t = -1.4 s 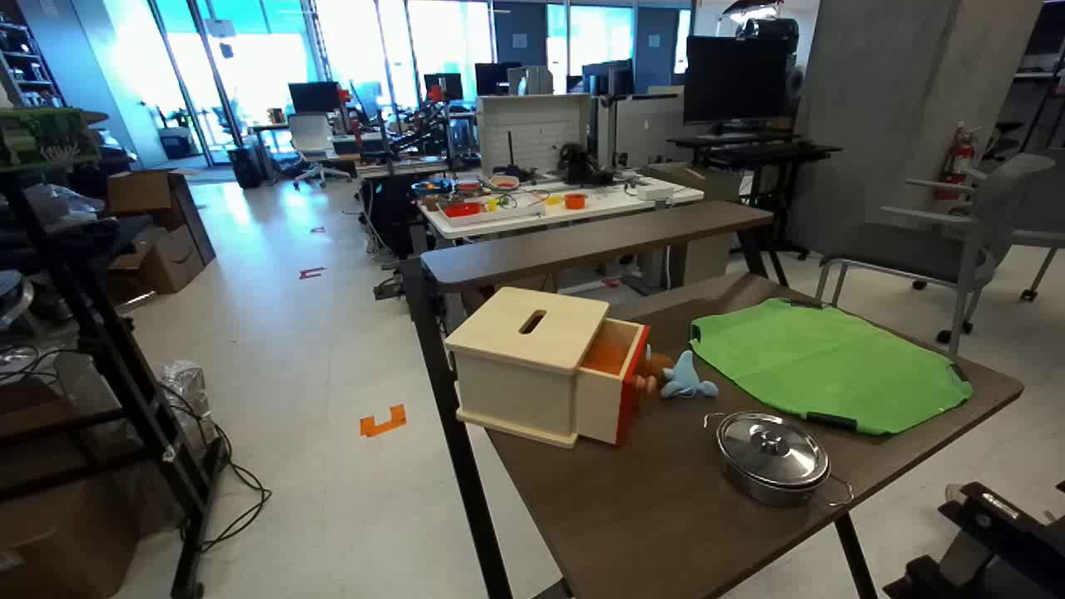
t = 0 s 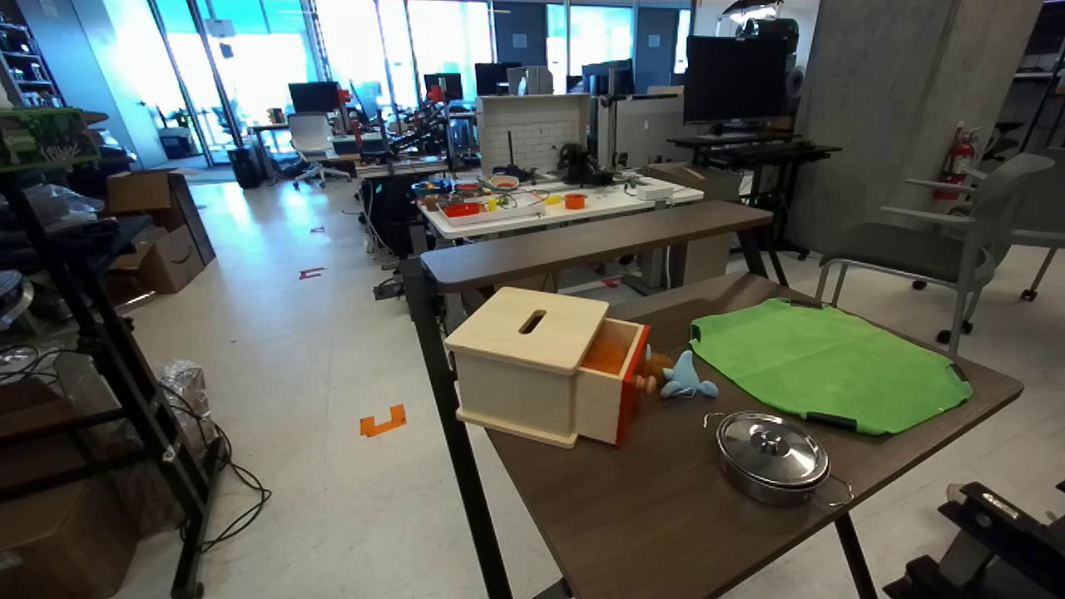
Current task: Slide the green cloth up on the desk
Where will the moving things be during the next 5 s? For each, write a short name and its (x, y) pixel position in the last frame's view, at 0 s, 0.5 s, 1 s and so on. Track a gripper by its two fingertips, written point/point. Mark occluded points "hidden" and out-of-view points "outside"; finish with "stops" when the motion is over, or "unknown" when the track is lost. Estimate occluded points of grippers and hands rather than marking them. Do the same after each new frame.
gripper: outside outside outside/(1037, 21) (948, 224)/(887, 211) (897, 293)/(841, 286) (872, 318)/(818, 317) (892, 346)/(836, 349) (888, 353)/(832, 357) (879, 344)/(822, 347) (879, 348)/(820, 352) (864, 342)/(806, 344)

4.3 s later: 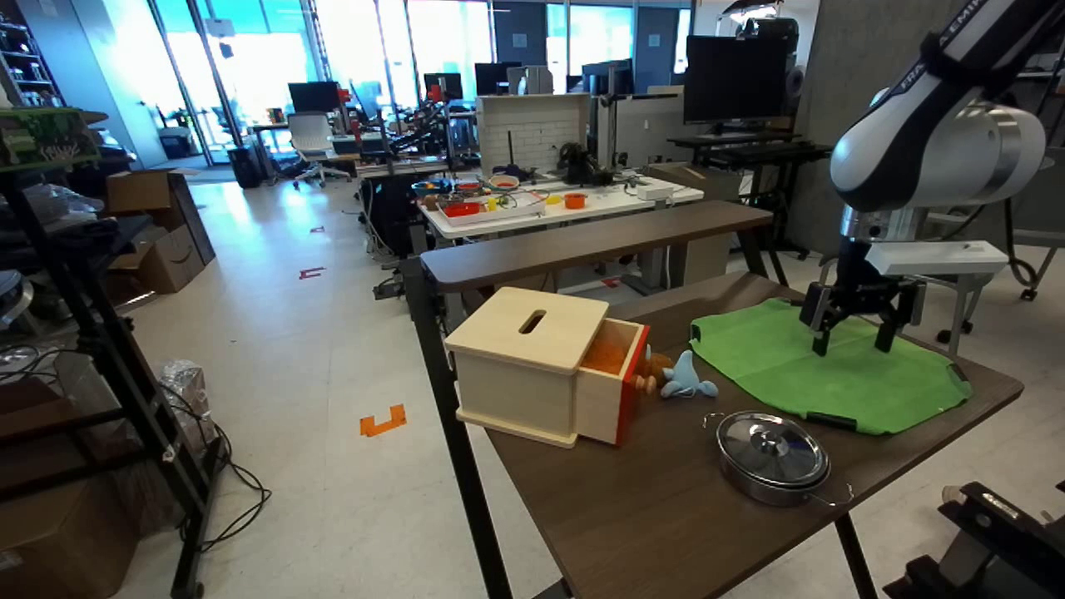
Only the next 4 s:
green cloth: (827, 363) (815, 356) (794, 346) (770, 338) (763, 336) (760, 335) (756, 333) stops
gripper: (881, 351)/(823, 354) (869, 344)/(810, 346) (848, 336)/(791, 338) (822, 329)/(766, 330) (801, 322)/(746, 322) (797, 323)/(741, 324) (793, 319)/(738, 320) (787, 314)/(732, 316) (787, 310)/(732, 312)

